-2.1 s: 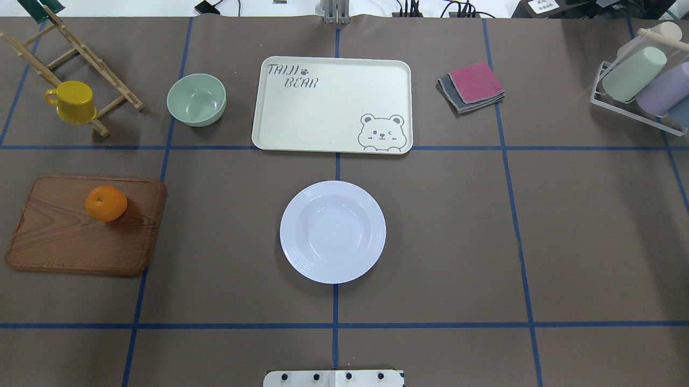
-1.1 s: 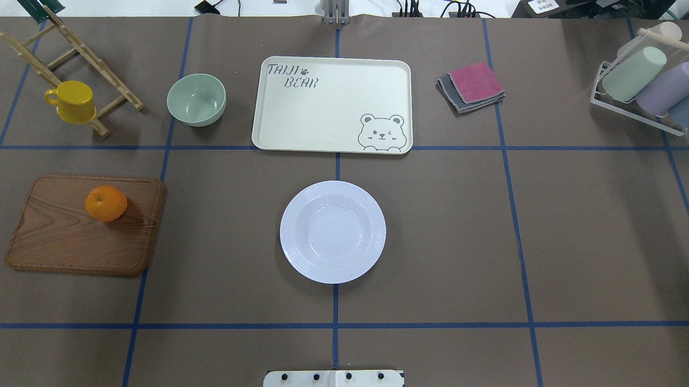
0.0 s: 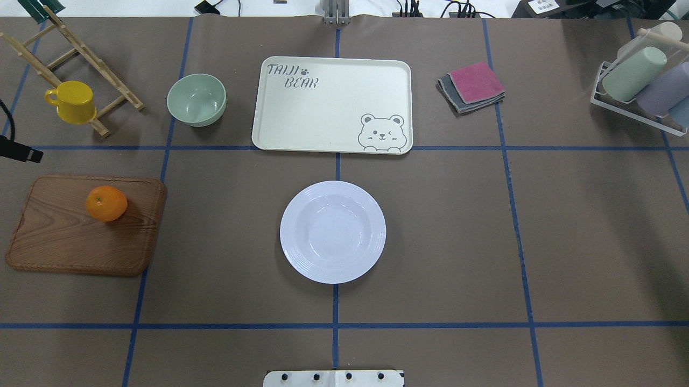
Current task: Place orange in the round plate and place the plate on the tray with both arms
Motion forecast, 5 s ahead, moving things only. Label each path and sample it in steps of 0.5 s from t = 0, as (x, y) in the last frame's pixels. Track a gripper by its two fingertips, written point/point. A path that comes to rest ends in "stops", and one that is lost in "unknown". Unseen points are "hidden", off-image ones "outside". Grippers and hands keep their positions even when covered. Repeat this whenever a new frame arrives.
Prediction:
orange: (105, 203) (105, 203) (105, 203) (105, 203) (105, 203) (115, 198) (170, 188) (253, 193) (321, 210) (327, 219) (328, 227)
robot's left gripper: outside/(35, 156) (53, 167)/(90, 180) (77, 189)/(113, 201) (87, 190)/(122, 202) (93, 193)/(127, 206) (105, 194)/(132, 204) (155, 174)/(188, 180) (247, 189)/(281, 190) (309, 206)/(342, 206) (315, 221)/(348, 222) (299, 207)/(342, 213)
robot's right gripper: outside outside outside outside outside outside outside (667, 164)/outside (603, 163)/(640, 157) (560, 169)/(597, 166) (519, 170)/(558, 172)

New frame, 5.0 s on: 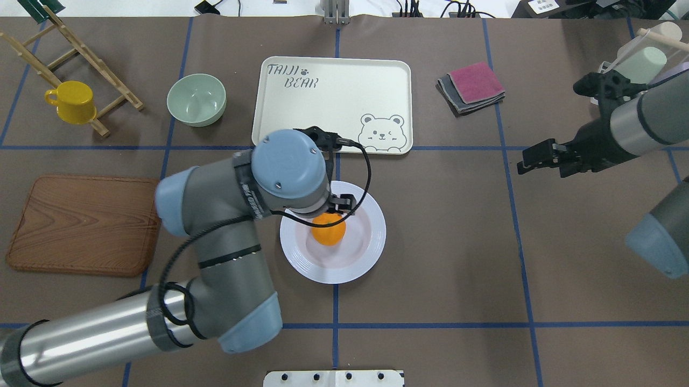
orange: (328, 227) (328, 227) (328, 227) (328, 227) (328, 227) (328, 227) (326, 222) (321, 207) (320, 183) (326, 138) (323, 100)
white round plate: (333, 232) (333, 232) (333, 232) (333, 232) (333, 232) (333, 232) (330, 228) (324, 215) (322, 197) (328, 153) (324, 113)
robot's left gripper: (296, 206)/(339, 212) (187, 155)/(230, 171) (36, 108)/(76, 132) outside outside outside outside outside outside outside outside
robot's right gripper: (517, 170)/(556, 173) (444, 175)/(483, 187) (391, 199)/(425, 219) (369, 219)/(398, 244) (363, 246)/(387, 271) (361, 241)/(381, 263) (355, 229)/(372, 248) (355, 228)/(360, 234) (354, 206)/(356, 210) (359, 168)/(361, 171) (355, 123)/(357, 127)

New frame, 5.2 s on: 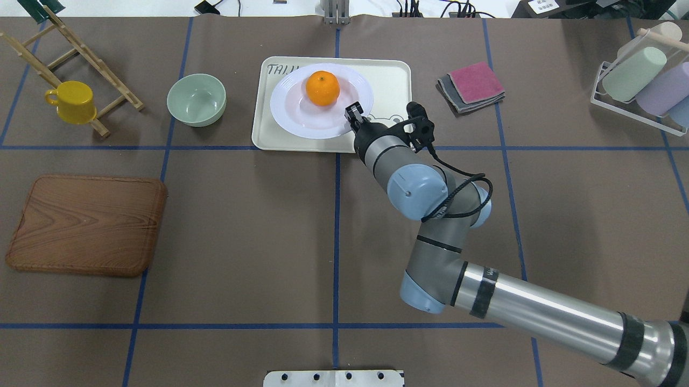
robot's right gripper: (349, 115)/(351, 119) (346, 113)/(348, 116) (347, 118)/(367, 135) (420, 99)/(460, 110) (572, 91)/(612, 86) outside outside outside stops

